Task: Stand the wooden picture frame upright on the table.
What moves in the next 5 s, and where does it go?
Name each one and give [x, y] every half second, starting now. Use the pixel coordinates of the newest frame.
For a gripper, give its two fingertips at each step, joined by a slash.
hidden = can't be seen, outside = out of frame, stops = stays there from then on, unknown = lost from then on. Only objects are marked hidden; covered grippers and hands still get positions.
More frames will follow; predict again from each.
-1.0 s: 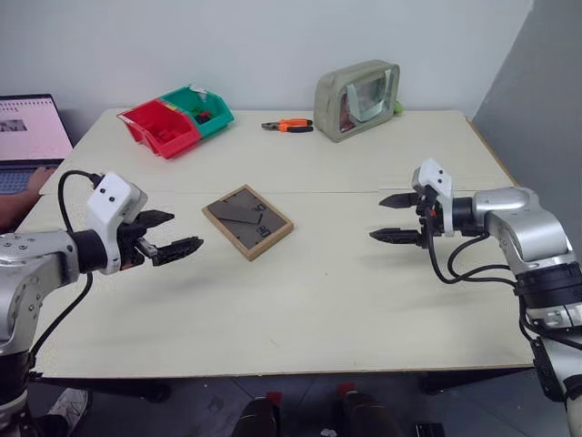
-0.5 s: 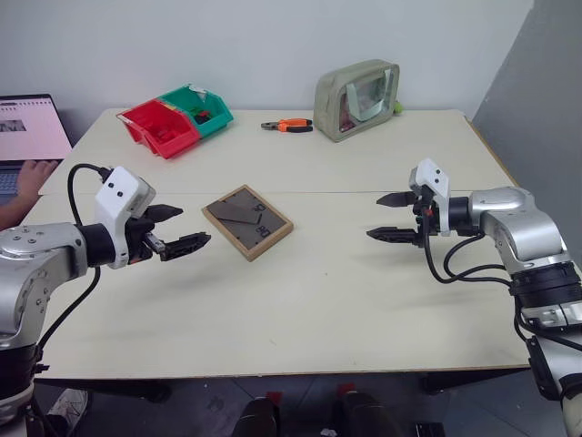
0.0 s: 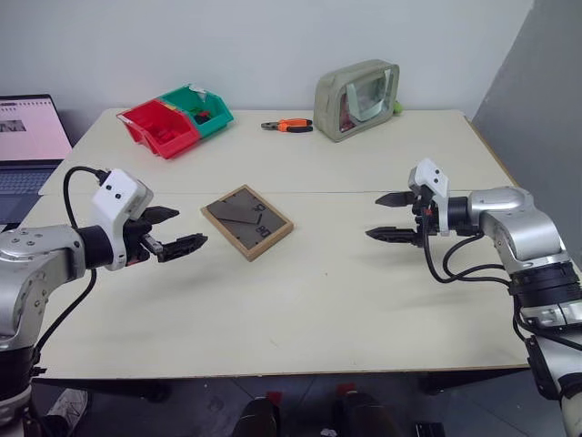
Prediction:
wooden picture frame: [247, 221] [247, 221] [247, 221] [253, 225] [263, 232] [280, 240] [286, 241] [294, 244] [303, 255] [306, 272] [296, 273]
left gripper: [180, 212]/[208, 238] [185, 223]/[205, 239] [195, 237]/[202, 242] [210, 244]/[213, 247] [228, 251]/[231, 255] [246, 260]/[248, 263] [233, 246]/[236, 249] [250, 243]/[253, 246] [267, 255]/[270, 258] [274, 264]/[276, 268] [238, 268]/[240, 270]
right gripper: [375, 201]/[365, 233] [352, 199]/[345, 219] [326, 197]/[322, 204] [312, 216]/[308, 220] [308, 239]/[305, 243] [317, 252]/[314, 257] [327, 236]/[324, 240] [322, 224]/[320, 229] [328, 233]/[326, 238] [339, 259]/[336, 262] [356, 251]/[352, 255]

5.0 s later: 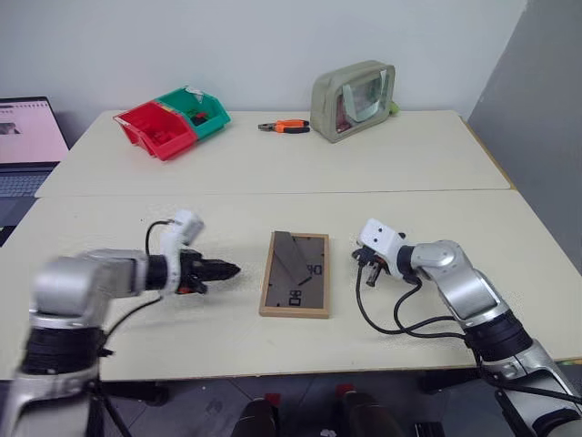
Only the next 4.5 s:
wooden picture frame: [296, 273] [293, 273] [291, 272] [286, 268] [296, 204] [294, 198] [293, 221] [304, 221] [291, 197] [285, 183]
left gripper: [238, 268]/[240, 270] [271, 281]/[267, 286] [298, 292]/[291, 297] [280, 287]/[276, 290] [289, 230]/[284, 235] [286, 225]/[281, 230] [282, 245]/[277, 250] [284, 246]/[277, 252] [231, 234]/[223, 242] [191, 244]/[221, 255]
right gripper: [356, 251]/[352, 255] [339, 257]/[336, 261] [326, 262]/[323, 266] [352, 245]/[348, 249] [312, 180]/[302, 198] [326, 182]/[307, 215] [365, 177]/[358, 218] [318, 177]/[323, 207] [312, 181]/[311, 201] [306, 189]/[295, 207]

